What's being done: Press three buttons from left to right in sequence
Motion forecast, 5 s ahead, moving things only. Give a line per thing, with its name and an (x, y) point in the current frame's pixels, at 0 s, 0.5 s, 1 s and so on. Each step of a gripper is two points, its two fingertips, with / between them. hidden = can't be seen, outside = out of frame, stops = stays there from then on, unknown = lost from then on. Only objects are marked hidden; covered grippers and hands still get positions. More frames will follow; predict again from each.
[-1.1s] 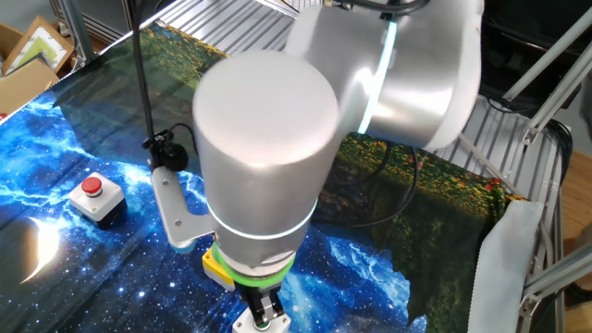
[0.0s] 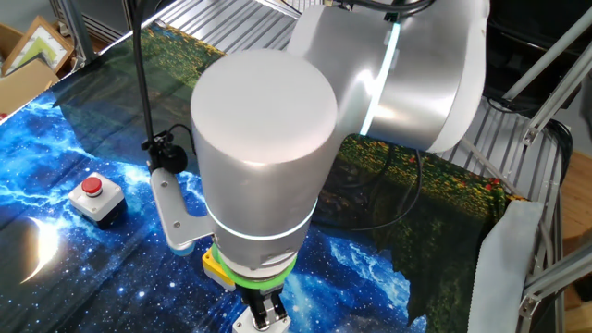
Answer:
black robot gripper: (260, 327)/(266, 325) (260, 327)/(266, 325) (260, 326)/(266, 324) (265, 327)/(271, 324) (273, 330)/(280, 327) (274, 331)/(281, 331) (272, 331)/(279, 331) stops

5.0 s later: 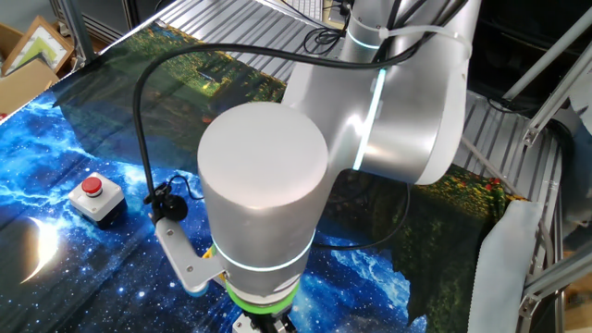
black robot gripper: (269, 331)/(276, 331) (269, 331)/(276, 331) (269, 331)/(276, 331) (278, 331)/(285, 331) (278, 331)/(285, 331) (274, 331)/(280, 331) (279, 323)/(285, 319) (282, 324)/(288, 319) stops

